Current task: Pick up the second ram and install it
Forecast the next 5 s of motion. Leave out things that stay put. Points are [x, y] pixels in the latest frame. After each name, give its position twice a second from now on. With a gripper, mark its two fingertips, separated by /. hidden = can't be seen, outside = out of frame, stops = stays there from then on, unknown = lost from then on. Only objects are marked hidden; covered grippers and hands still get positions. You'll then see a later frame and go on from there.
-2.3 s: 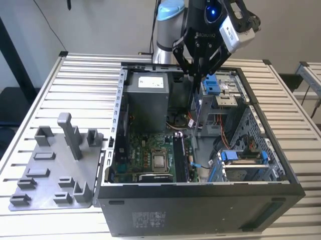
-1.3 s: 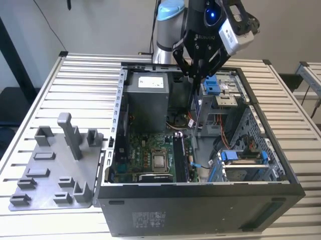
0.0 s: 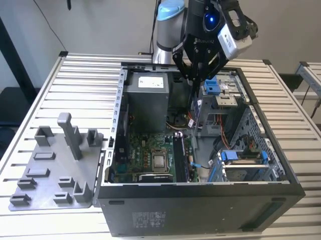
RAM stick: [195, 104] [195, 106] [195, 107] [194, 108] [194, 110] [194, 111] [193, 113] [193, 114] [193, 117] [192, 119] [192, 121]
black two-finger gripper: [194, 97]/[197, 97] [193, 98]/[196, 98] [193, 99]/[196, 99] [193, 101]/[196, 101] [192, 102]/[195, 102] [192, 104]/[195, 104] [192, 106]/[195, 106] [192, 107]/[195, 107] [191, 110]/[194, 110] [191, 112]/[194, 112] [191, 115]/[194, 115]

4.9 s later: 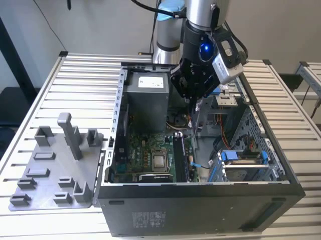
RAM stick: [192, 121] [192, 123] [192, 124] [192, 124] [191, 127] [190, 129] [189, 132] [187, 134] [185, 137] [184, 140] [183, 142]
black two-finger gripper: [191, 115]/[194, 115] [190, 117]/[193, 117] [190, 118]/[193, 118] [190, 118]/[193, 118] [189, 120]/[192, 120] [188, 123]/[191, 123] [187, 126]/[190, 126] [186, 128]/[189, 128] [184, 131]/[187, 131] [182, 134]/[185, 134] [182, 136]/[185, 136]

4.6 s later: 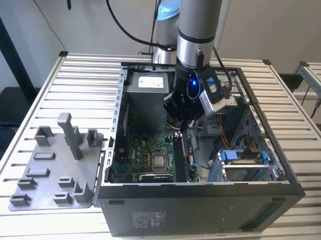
RAM stick: [184, 140] [183, 143] [183, 145] [182, 148] [182, 150] [182, 153] [182, 155] [182, 156] stops
black two-finger gripper: [182, 134]/[185, 134] [181, 137]/[184, 137] [181, 139]/[184, 139] [180, 142]/[183, 142] [180, 145]/[183, 145] [180, 147]/[183, 147] [180, 150]/[183, 150] [180, 150]/[183, 150] stops

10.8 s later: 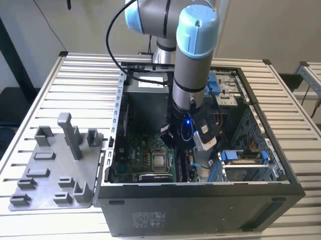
black two-finger gripper: [178, 156]/[183, 156] [178, 154]/[183, 154] [179, 152]/[183, 152] [179, 149]/[183, 149] [180, 148]/[183, 148] stops

